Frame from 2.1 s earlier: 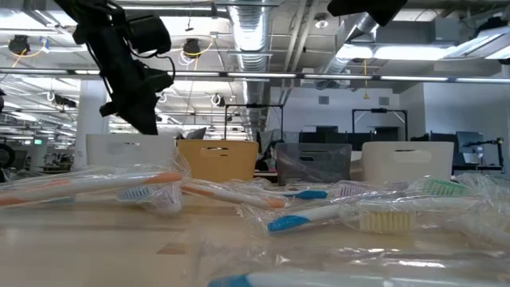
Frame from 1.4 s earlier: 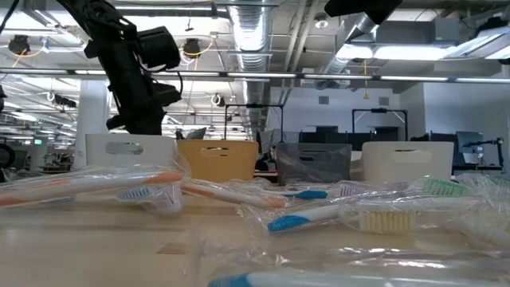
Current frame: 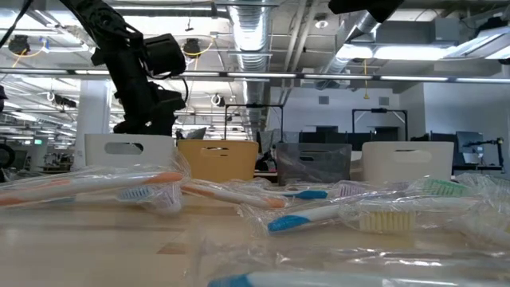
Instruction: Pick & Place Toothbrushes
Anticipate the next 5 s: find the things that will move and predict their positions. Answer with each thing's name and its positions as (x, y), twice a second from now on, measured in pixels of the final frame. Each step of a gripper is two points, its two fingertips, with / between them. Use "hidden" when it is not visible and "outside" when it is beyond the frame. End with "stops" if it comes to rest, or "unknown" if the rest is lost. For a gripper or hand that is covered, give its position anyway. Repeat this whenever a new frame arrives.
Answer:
wrapped blue and white toothbrush: (316, 194) (316, 194) (316, 194) (316, 194) (316, 194) (316, 194) (316, 194) (316, 194) (316, 194) (316, 193) (317, 183)
robot's left gripper: (160, 160)/(171, 157) (168, 130)/(179, 123) (198, 85)/(202, 72) (207, 67)/(205, 51) (203, 55)/(196, 36) (173, 28)/outside (178, 20)/outside (172, 14)/outside (168, 30)/(154, 0) (168, 29)/(154, 0) (172, 32)/(159, 5)
robot's right gripper: outside/(334, 9) outside/(340, 19) (347, 54)/(338, 64) (344, 92)/(336, 98) (316, 160)/(314, 154) (295, 168)/(296, 165) (294, 173)/(294, 169) (287, 188)/(287, 182) (277, 213)/(278, 206) (278, 212)/(278, 211) (280, 196)/(280, 196)

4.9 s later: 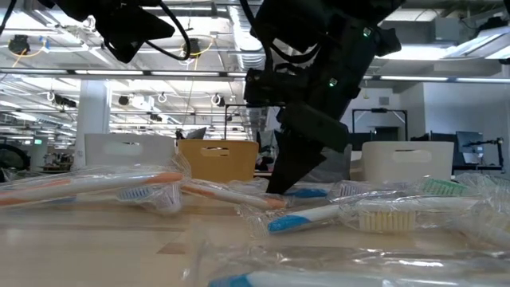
wrapped blue and white toothbrush: (316, 192) (320, 144) (351, 19) hidden hidden hidden hidden hidden hidden hidden hidden
robot's left gripper: (172, 32)/(159, 5) (172, 31)/(159, 6) (173, 31)/(159, 7) outside outside outside outside outside outside outside outside
robot's right gripper: (275, 201)/(275, 201) (278, 148)/(278, 148) (263, 6)/(263, 6) outside outside outside outside outside outside outside outside

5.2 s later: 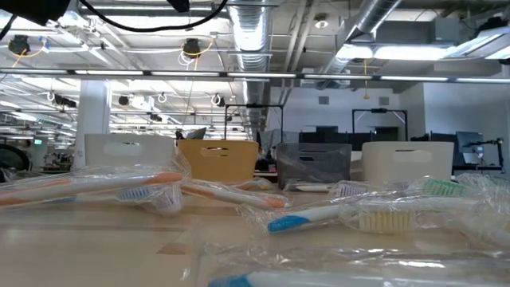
wrapped blue and white toothbrush: hidden hidden hidden (221, 8) (214, 41) (217, 59) (229, 104) (226, 132) (225, 136) hidden hidden
robot's left gripper: outside outside outside outside (222, 56)/(222, 55) (215, 81)/(216, 80) (225, 116)/(225, 115) (216, 144)/(216, 143) (214, 149)/(216, 147) (214, 149)/(219, 146) (222, 114)/(228, 106)
robot's right gripper: outside outside outside outside/(430, 5) (432, 21)/(431, 28) stops

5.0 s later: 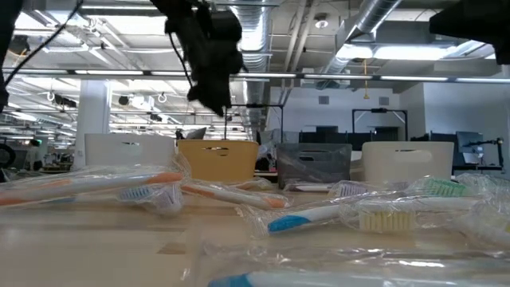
robot's left gripper: (222, 114)/(228, 106) (239, 46)/(241, 34) (243, 55)/(244, 45) (243, 47)/(244, 33) (241, 2)/outside outside outside outside outside outside outside
robot's right gripper: (432, 19)/(432, 25) (431, 19)/(431, 24) (410, 51)/(414, 58) (400, 53)/(404, 59) (423, 37)/(414, 50) outside/(405, 18) (446, 66)/(436, 74) (450, 89)/(443, 95) (459, 143)/(449, 141) (472, 129)/(459, 131) outside/(492, 111)

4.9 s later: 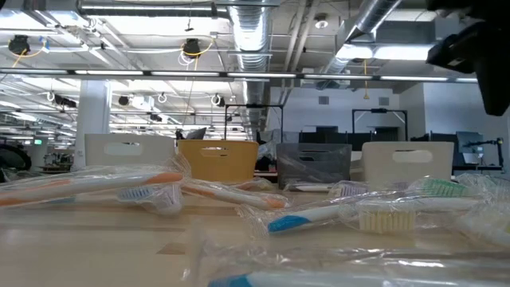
wrapped white toothbrush with green bristles: (489, 188) (489, 188) (490, 188) (490, 189) (491, 178) (489, 146) (488, 114) (478, 74) (450, 19) hidden hidden
robot's right gripper: outside/(495, 115) outside/(496, 158) outside outside/(494, 192) outside/(508, 195) outside outside (504, 58)/(504, 58) outside outside outside

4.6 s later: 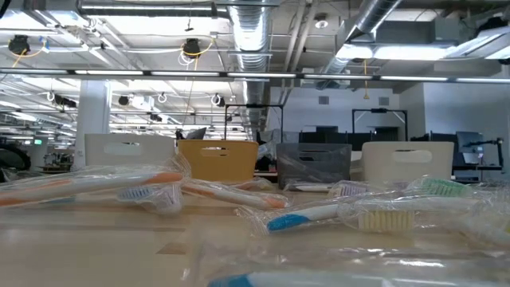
wrapped white toothbrush with green bristles: hidden (270, 2) (270, 2) (270, 2) (266, 3) (239, 4) (184, 7) (161, 43) (152, 88) (148, 117) (147, 133)
robot's left gripper: outside outside outside outside outside outside outside (167, 40)/(167, 38) (164, 88)/(165, 87) (156, 122)/(157, 121) (149, 142)/(151, 142)

